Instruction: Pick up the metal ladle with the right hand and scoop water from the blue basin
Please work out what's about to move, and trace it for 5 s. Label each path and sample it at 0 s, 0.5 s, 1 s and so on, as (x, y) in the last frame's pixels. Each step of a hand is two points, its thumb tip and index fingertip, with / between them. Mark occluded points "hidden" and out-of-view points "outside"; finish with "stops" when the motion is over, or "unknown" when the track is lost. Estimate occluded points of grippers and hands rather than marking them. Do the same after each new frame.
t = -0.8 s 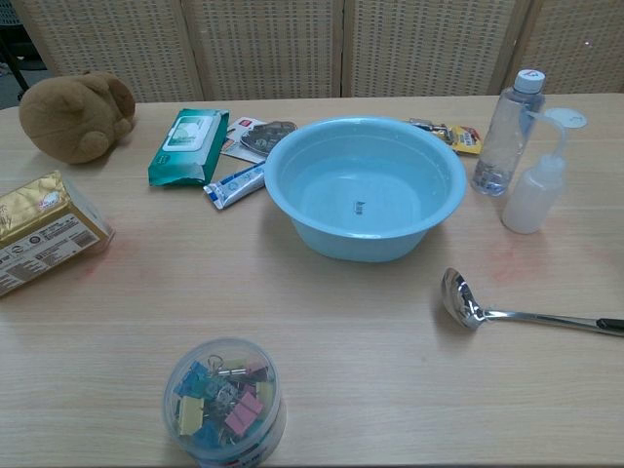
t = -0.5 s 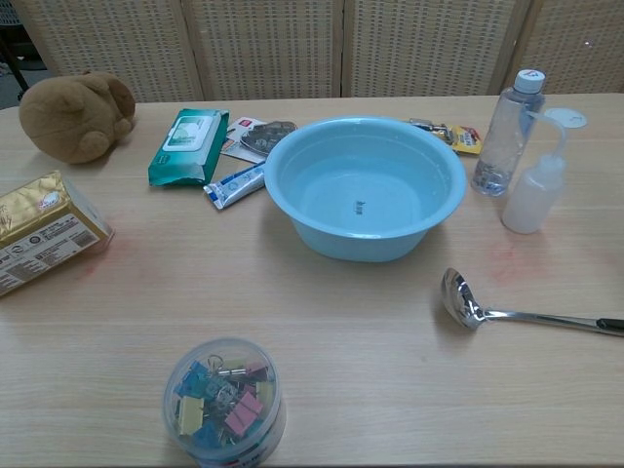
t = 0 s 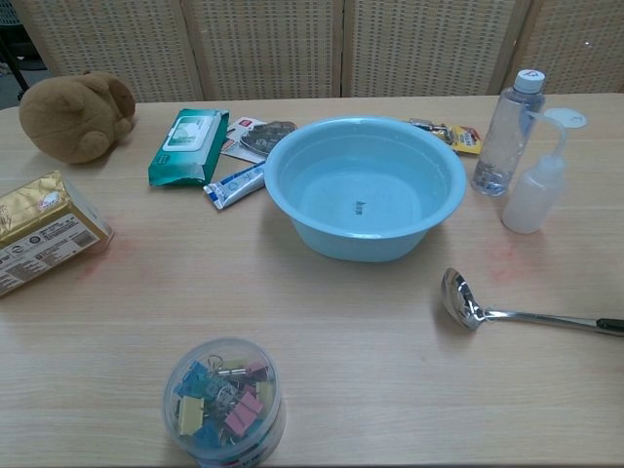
metal ladle: (544, 313) (544, 313) (544, 313) (544, 313) (544, 313) (544, 313) (544, 312) (544, 324) (534, 297) (513, 246) (445, 133)
right robot hand: outside (622, 263)/(590, 205) (622, 318)/(603, 263) (612, 318)/(597, 279) (611, 329)/(596, 292) (610, 339)/(596, 305) (611, 333)/(602, 316) (609, 329)/(602, 317) (613, 293)/(606, 282) (612, 229)/(600, 212) (541, 110)/(530, 98)

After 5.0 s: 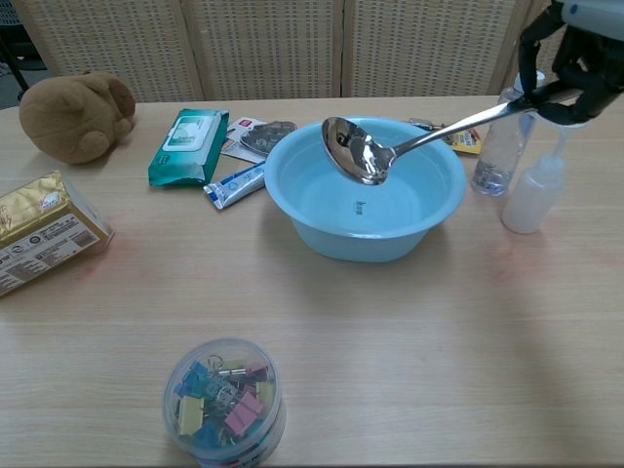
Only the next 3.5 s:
metal ladle: (445, 133) (398, 107) (414, 119) (420, 129) (420, 145) (426, 172) (428, 169) (422, 140)
right robot hand: (541, 110)/(530, 98) (481, 89)/(471, 78) (490, 94)/(479, 84) (485, 101)/(474, 91) (474, 117)/(464, 108) (484, 146)/(473, 136) (499, 141)/(486, 130) (501, 112)/(487, 99)

